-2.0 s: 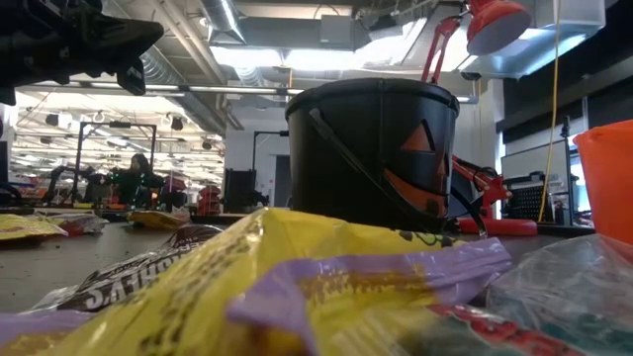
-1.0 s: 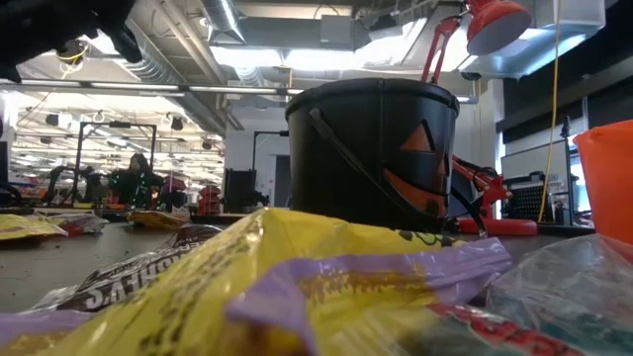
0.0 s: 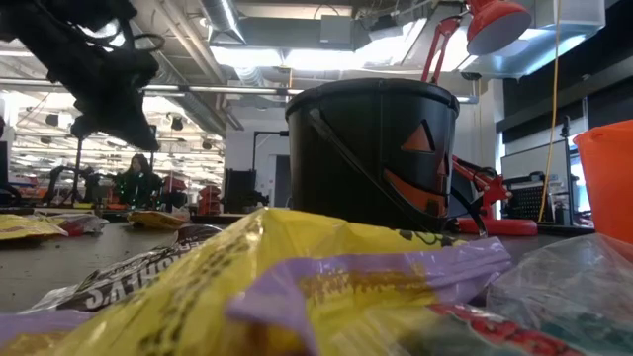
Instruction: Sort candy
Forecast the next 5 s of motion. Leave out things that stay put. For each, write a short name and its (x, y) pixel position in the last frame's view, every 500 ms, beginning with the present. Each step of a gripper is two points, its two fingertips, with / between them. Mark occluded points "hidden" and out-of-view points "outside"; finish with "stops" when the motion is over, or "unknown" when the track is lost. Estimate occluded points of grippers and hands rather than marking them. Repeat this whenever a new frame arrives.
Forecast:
left gripper: (155, 151)/(159, 148) (164, 165)/(170, 161) (158, 187)/(165, 183) (164, 180)/(172, 176) (151, 188)/(162, 185) (137, 197)/(152, 194) (130, 206)/(148, 204) (144, 211)/(169, 207) (146, 198)/(188, 196) (137, 213)/(179, 216) (134, 217)/(179, 223)

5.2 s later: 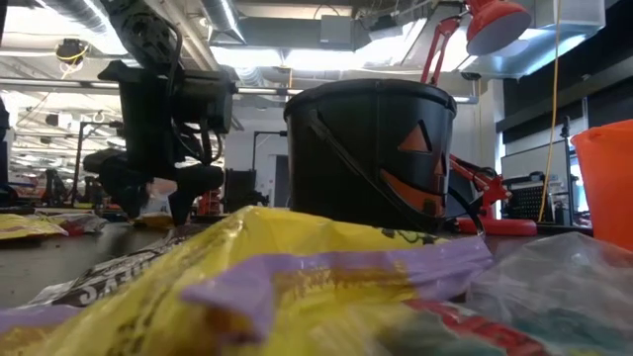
small yellow candy packet: (156, 220) (162, 221) (172, 219) (201, 192) (253, 142) hidden hidden hidden hidden hidden hidden
left gripper: (133, 219)/(179, 225) (148, 222)/(177, 225) (162, 219)/(180, 220) (191, 189)/(205, 192) (246, 137)/(255, 141) (299, 107)/(307, 107) (325, 130)/(332, 125) (321, 152)/(348, 128) (310, 153)/(354, 121) (238, 150)/(286, 140) (180, 155)/(231, 160)

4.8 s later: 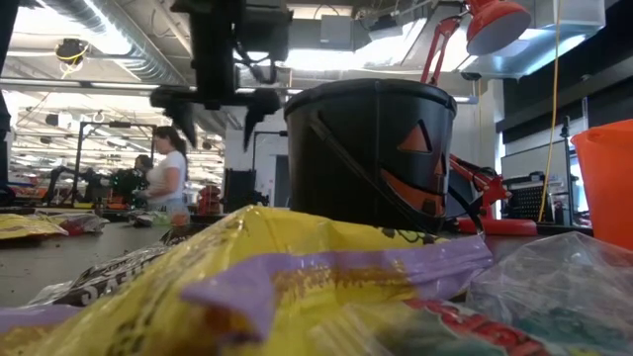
small dark and silver candy packet: (141, 221) (141, 221) (141, 221) (141, 221) (141, 221) (141, 221) (143, 219) (148, 215) (170, 200) (215, 169) hidden
left gripper: (195, 147)/(245, 151) (158, 167)/(209, 174) (131, 191)/(182, 201) (118, 213)/(170, 224) (116, 217)/(166, 227) (124, 218)/(160, 226) (133, 218)/(155, 224) (143, 213)/(158, 217) (167, 197)/(178, 200) (213, 164)/(222, 166) (260, 130)/(267, 128)

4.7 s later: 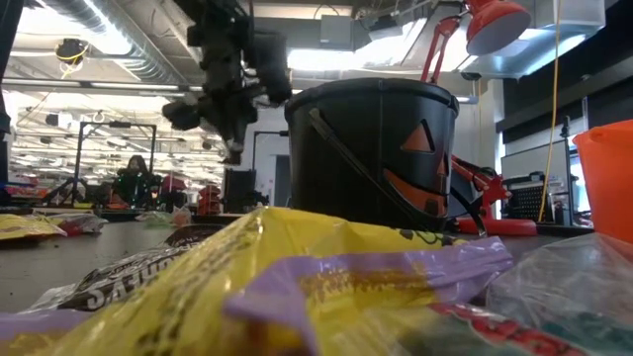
small dark and silver candy packet: (233, 155) hidden (349, 38) (359, 47) hidden hidden hidden hidden hidden hidden hidden
left gripper: (231, 151)/(239, 152) (279, 115)/(285, 112) (335, 56)/(340, 47) (357, 46)/(362, 36) (357, 59)/(368, 25) (355, 71)/(372, 28) (352, 76)/(369, 37) (271, 115)/(287, 103) (235, 127)/(252, 133) (242, 99)/(263, 105) (224, 126)/(245, 125)

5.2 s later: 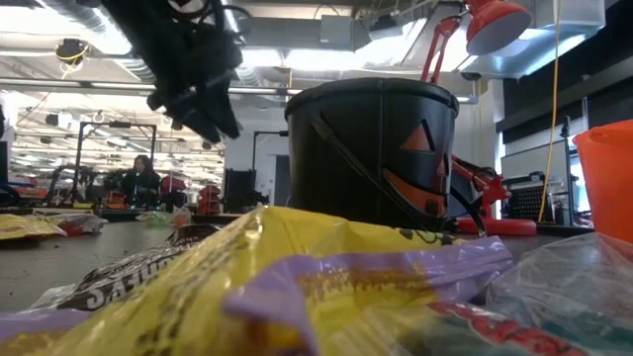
pink candy in clear wrapper: (180, 216) (180, 216) (180, 216) (180, 216) (180, 216) (180, 216) (185, 217) (201, 210) (263, 103) hidden hidden
left gripper: (217, 142)/(236, 137) (213, 119)/(235, 112) (206, 123)/(228, 118) (199, 129)/(220, 125) (189, 150)/(210, 147) (174, 198)/(195, 198) (177, 219)/(195, 220) (199, 214)/(208, 214) (260, 108)/(266, 105) outside outside

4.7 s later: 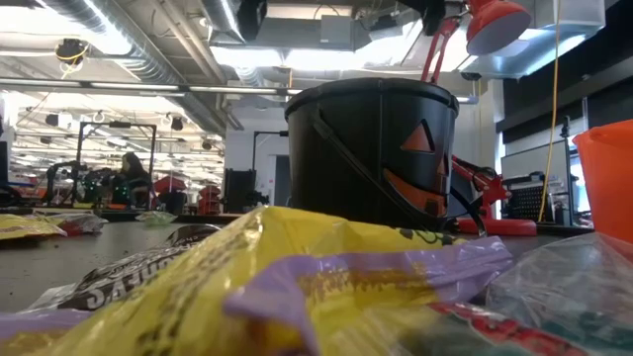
left gripper: outside outside outside outside (291, 43)/(299, 27) (277, 50)/(285, 37) (277, 50)/(285, 37) (277, 50)/(285, 37) (276, 56)/(284, 43) (273, 61)/(284, 48) (272, 69)/(284, 58)
right gripper: outside outside (342, 2)/(344, 0) outside outside (561, 9)/(567, 2) outside outside outside outside outside

